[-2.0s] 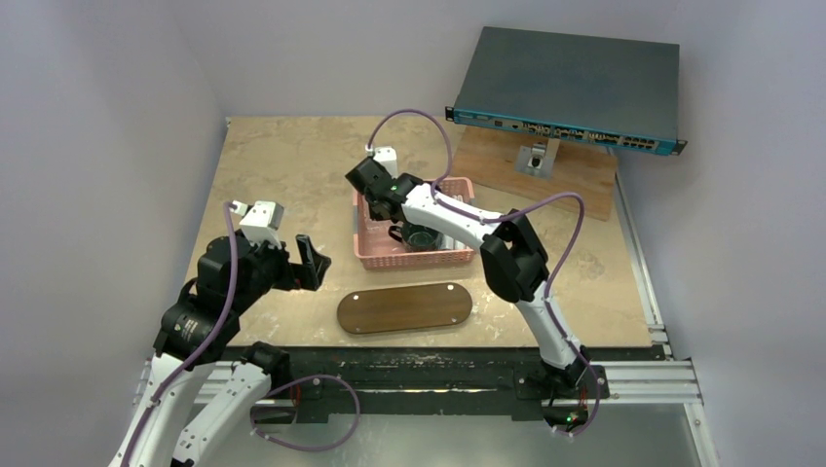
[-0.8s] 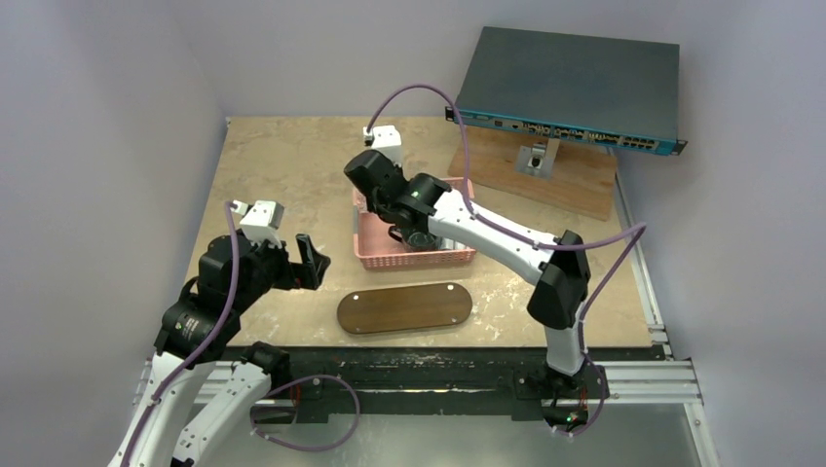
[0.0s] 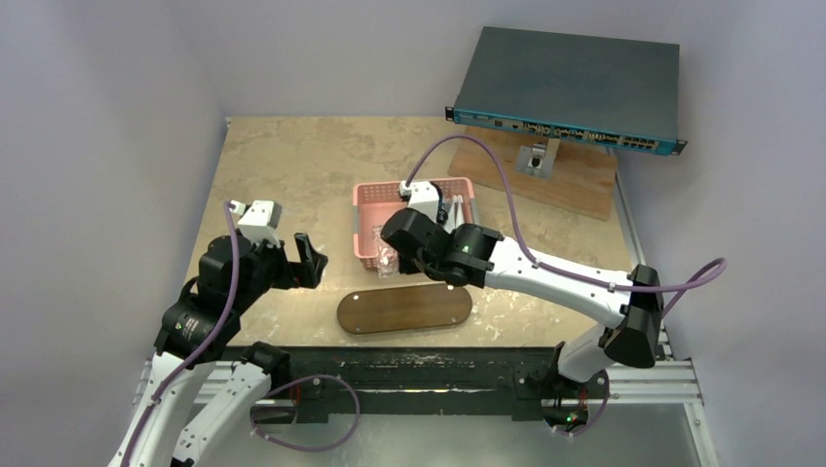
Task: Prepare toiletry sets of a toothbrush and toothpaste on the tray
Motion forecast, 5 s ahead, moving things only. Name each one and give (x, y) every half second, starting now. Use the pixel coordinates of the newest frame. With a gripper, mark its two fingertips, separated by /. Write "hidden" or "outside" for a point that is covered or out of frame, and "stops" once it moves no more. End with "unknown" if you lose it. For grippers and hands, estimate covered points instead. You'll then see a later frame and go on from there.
clear plastic toothbrush holder: (396, 254) (399, 293) (404, 302) stops
robot's right gripper: (402, 254)/(403, 254) (403, 291)/(403, 291) (407, 304)/(407, 304) (404, 306)/(405, 306) (404, 308)/(405, 308) (403, 305)/(404, 305) (402, 304)/(405, 304) (400, 300)/(412, 300) (397, 279)/(409, 278) (400, 238)/(412, 236) (399, 234)/(410, 231)

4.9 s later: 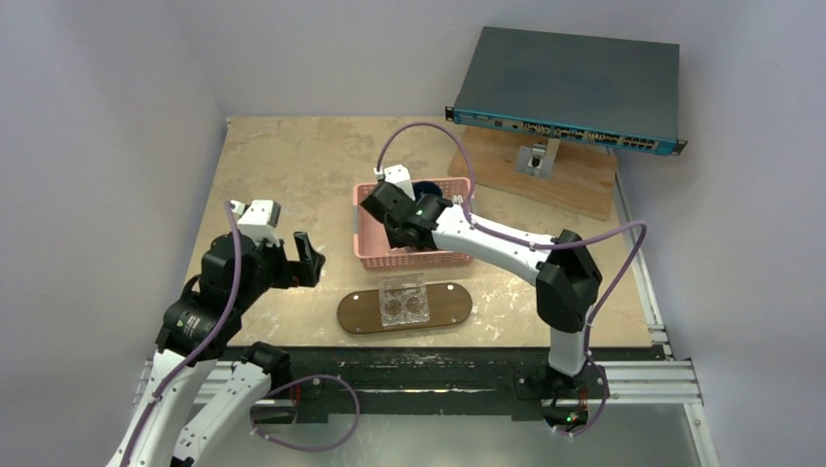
dark green mug: hidden hidden (419, 235) (419, 235) (418, 232) (408, 219) (375, 228) (351, 251) (339, 279) (341, 296) (347, 304)
robot's left gripper: (284, 255)/(323, 257) (284, 255)/(323, 257) (283, 254)/(323, 257) (283, 254)/(323, 257) (284, 254)/(323, 257) (279, 254)/(319, 255) (253, 259)/(295, 252) (209, 277)/(250, 252) (180, 302)/(211, 264) (176, 307)/(206, 267) (175, 308)/(205, 268)
robot's right gripper: (399, 234)/(410, 231) (398, 234)/(408, 232) (399, 238)/(408, 236) (404, 239)/(405, 239) (404, 237)/(405, 236) (395, 213)/(395, 213) (362, 229)/(362, 228) (343, 255)/(344, 255) (326, 283)/(327, 283) (326, 302)/(327, 302) (332, 312)/(333, 312)

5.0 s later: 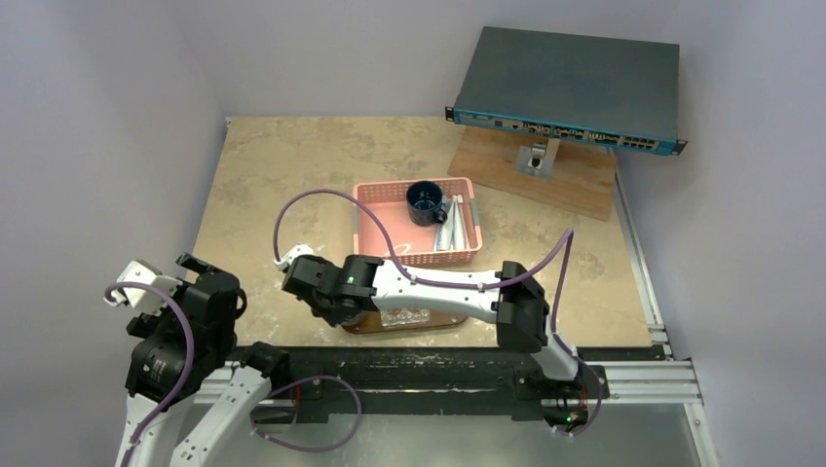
robot's left gripper: (175, 308)/(205, 268) (174, 308)/(204, 268) (174, 308)/(204, 268) (174, 308)/(204, 268) (174, 308)/(204, 268) (178, 302)/(210, 264) (184, 295)/(218, 259) (187, 293)/(221, 258) stops
robot's right gripper: (333, 313)/(333, 312) (339, 319)/(340, 318) (340, 317)/(340, 317) (339, 318)/(342, 315) (335, 316)/(347, 305) (347, 273)/(364, 261) (386, 215)/(407, 208) (398, 195)/(418, 192) (400, 186)/(417, 186) (402, 193)/(414, 193) (409, 198)/(410, 198)

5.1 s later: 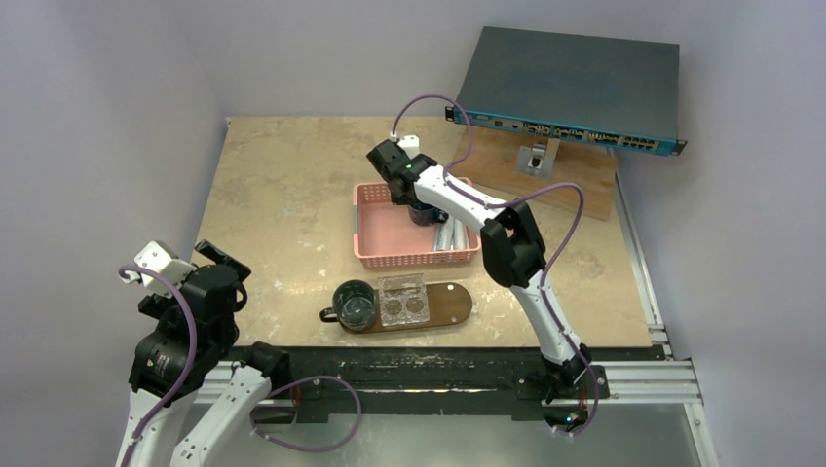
dark blue mug: (426, 203) (426, 201) (429, 206) (443, 234) (450, 265) (456, 290) stops
robot's right gripper: (410, 198)/(410, 198) (411, 202)/(411, 202) (412, 202)/(412, 202) (441, 239)/(441, 239) (445, 284)/(446, 284) (439, 295)/(439, 295) (438, 298)/(439, 298) (438, 299)/(438, 299) (436, 299)/(436, 299) (433, 299)/(439, 296) (433, 284)/(443, 280)

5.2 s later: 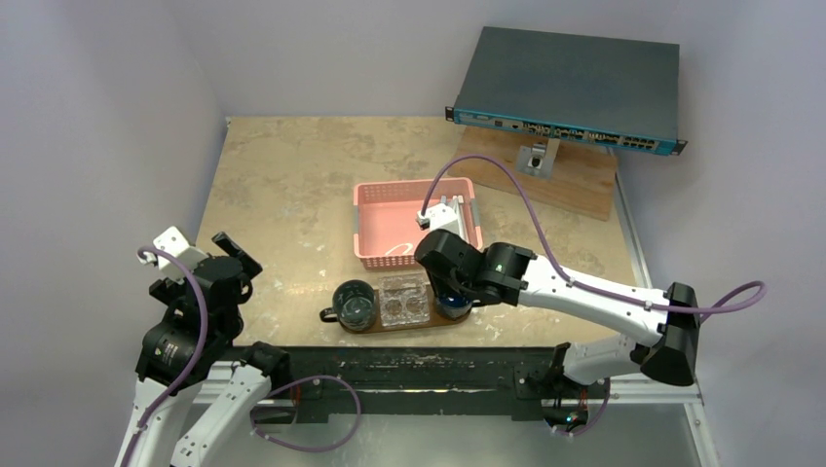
white toothpaste tube: (447, 226) hidden hidden (447, 226) (447, 226) (447, 226) (446, 226) (444, 227) (445, 227) (451, 224) (455, 209)
robot's left gripper: (200, 282)/(238, 252) (204, 278)/(244, 251) (241, 262)/(284, 250) (261, 256)/(303, 251) (266, 255)/(308, 251) (266, 255)/(308, 251) (267, 255)/(308, 251) (267, 255)/(308, 251) (269, 254)/(310, 251) (269, 254)/(310, 251) (282, 255)/(322, 253)
robot's right gripper: (433, 277)/(445, 272) (437, 240)/(451, 236) (440, 228)/(453, 224) (444, 217)/(460, 214) (445, 212)/(461, 211) (443, 211)/(458, 210) (441, 212)/(454, 211) (441, 218)/(454, 218) (446, 217)/(446, 217) (450, 212)/(450, 212) (457, 191)/(457, 191)

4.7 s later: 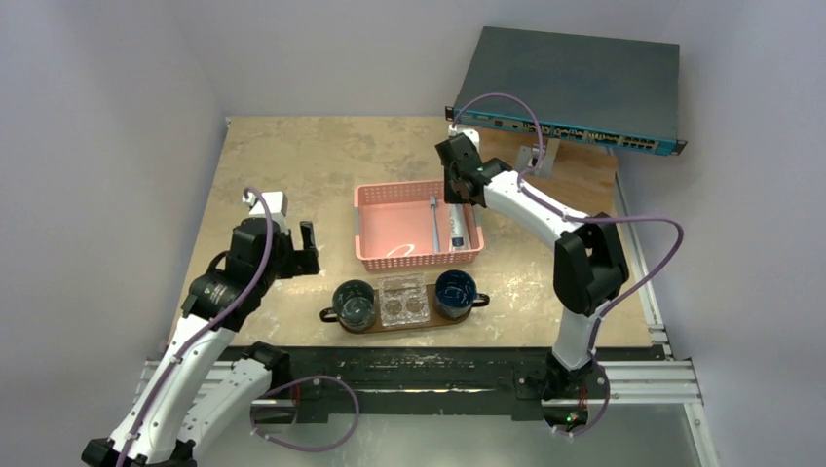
white toothpaste tube: (456, 217) (449, 199) (435, 178) (401, 187) (378, 188) (373, 188) (373, 197) (377, 228) (384, 251) (390, 272) (394, 283)
robot's left gripper: (275, 254)/(316, 252) (293, 246)/(332, 246) (328, 234)/(360, 240) (357, 224)/(379, 234) (374, 224)/(389, 235) (383, 227)/(385, 229) (382, 235)/(384, 237) (376, 272)/(377, 276) (377, 306)/(376, 311) (380, 316)/(379, 321) (381, 325)/(380, 330)
robot's right gripper: (455, 196)/(455, 196) (459, 178)/(459, 178) (438, 164)/(438, 164) (402, 174)/(402, 174) (383, 173)/(383, 173) (378, 173)/(378, 173) (375, 183)/(384, 182) (394, 207)/(405, 194) (405, 238)/(409, 217) (405, 253)/(406, 237) (405, 270)/(404, 259)

